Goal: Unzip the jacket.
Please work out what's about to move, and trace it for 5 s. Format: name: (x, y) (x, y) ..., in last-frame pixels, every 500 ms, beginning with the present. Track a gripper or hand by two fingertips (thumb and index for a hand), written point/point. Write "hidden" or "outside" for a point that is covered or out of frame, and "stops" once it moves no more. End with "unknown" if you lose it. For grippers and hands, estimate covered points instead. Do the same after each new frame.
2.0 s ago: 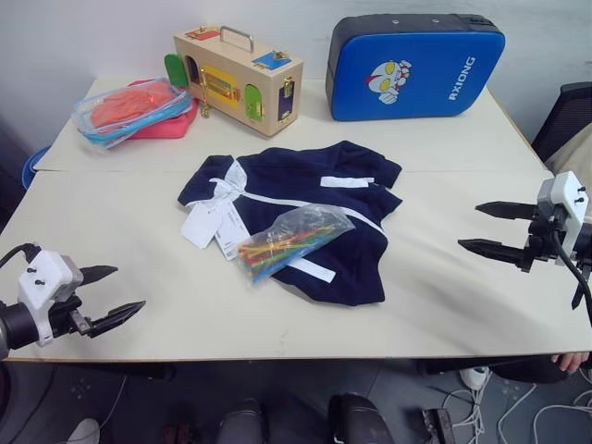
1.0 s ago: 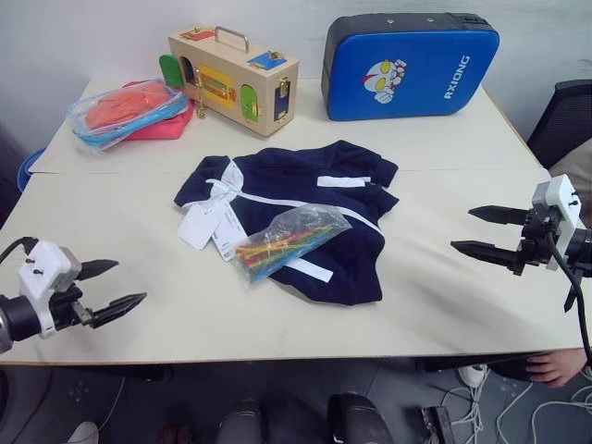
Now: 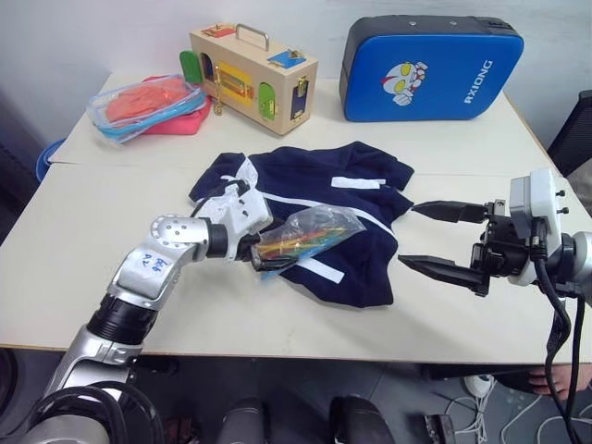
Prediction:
navy jacket with white zipper: (314, 218) (314, 218) (307, 202) (303, 215) (303, 215) (299, 215) (291, 215) (291, 215) (291, 215) (291, 215) (286, 214)
clear bag of colorful sticks: (303, 241) (308, 241) (246, 189) (285, 218) (283, 225) (242, 211) (166, 176) hidden hidden (22, 266) (20, 265)
white paper tags: (226, 229) (226, 228) hidden (213, 219) (208, 220) (208, 220) (207, 220) (206, 220) (205, 220) (204, 220) (200, 221)
left gripper: (283, 231)/(299, 260) (294, 253)/(300, 258) (248, 204)/(251, 208) (276, 239)/(281, 243) (280, 236)/(285, 240) (242, 210)/(246, 213) (168, 176)/(171, 184) (154, 212)/(160, 237) (139, 249)/(149, 289) (158, 255)/(162, 309) (168, 250)/(169, 302)
right gripper: (411, 208)/(397, 257) (414, 211)/(400, 260) (397, 208)/(388, 258) (388, 204)/(379, 253) (396, 215)/(387, 264) (393, 212)/(384, 261) (381, 209)/(374, 259) (362, 225)/(354, 276) (343, 241)/(335, 292) (314, 283)/(307, 334) (306, 269)/(300, 302)
human hand: (530, 371)/(528, 380) (533, 371)/(531, 380) (529, 367)/(527, 376) (533, 373)/(530, 382) (531, 371)/(529, 381) (530, 369)/(528, 378) (527, 363)/(525, 373) (526, 363)/(525, 372) (526, 363)/(525, 372) (523, 362)/(523, 373) (519, 360)/(519, 369)

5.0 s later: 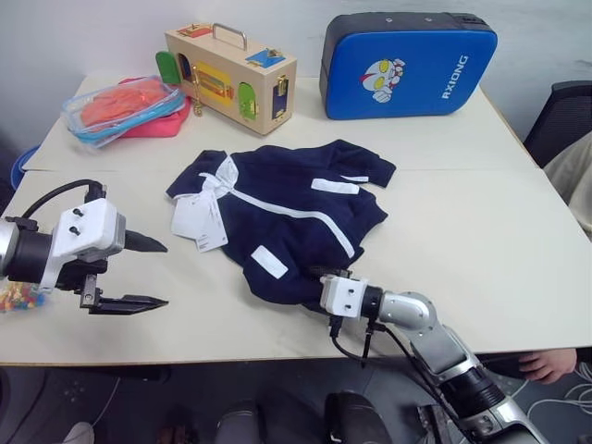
navy jacket with white zipper: (286, 214) (292, 216) (319, 224) (323, 224) (331, 226) (323, 239) (321, 252) (325, 252) stops
clear bag of colorful sticks: (20, 265) (20, 265) (20, 265) (23, 263) (36, 257) (22, 265) (26, 264) (31, 260) (32, 259) (35, 255) (37, 254)
white paper tags: (200, 221) (204, 224) (250, 264) (258, 268) (263, 266) (278, 298) (276, 315) (279, 319) (320, 275) (330, 264) (330, 264)
left gripper: (168, 250)/(169, 302) (187, 249)/(189, 299) (209, 249)/(208, 295) (225, 231)/(224, 259) (242, 231)/(241, 238) (235, 270)/(234, 276) (235, 286)/(235, 291) (199, 274)/(202, 317) (235, 239)/(239, 268) (253, 245)/(255, 267) (259, 243)/(262, 275)
right gripper: (306, 269)/(300, 302) (344, 284)/(343, 290) (414, 266)/(414, 272) (415, 264)/(415, 270) (412, 264)/(412, 269) (429, 271)/(429, 277) (433, 279)/(433, 285) (456, 261)/(456, 304) (375, 233)/(373, 281) (331, 234)/(329, 285) (312, 239)/(309, 288)

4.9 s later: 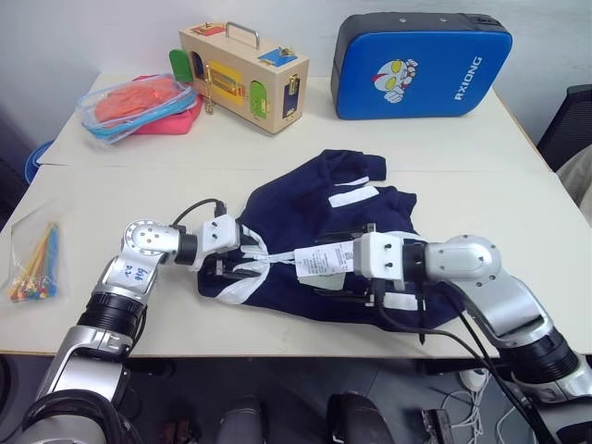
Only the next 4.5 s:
white paper tags: (330, 264) (330, 264) (329, 263) (324, 250) (325, 246) (329, 239) (364, 229) (425, 215) (496, 207) (541, 193)
right gripper: (314, 240)/(313, 290) (300, 237)/(297, 284) (310, 243)/(301, 280) (314, 245)/(312, 254) (323, 242)/(322, 246) (331, 235)/(330, 240) (368, 224)/(367, 228) (433, 211)/(433, 215) (505, 205)/(505, 209) (551, 195)/(551, 199)

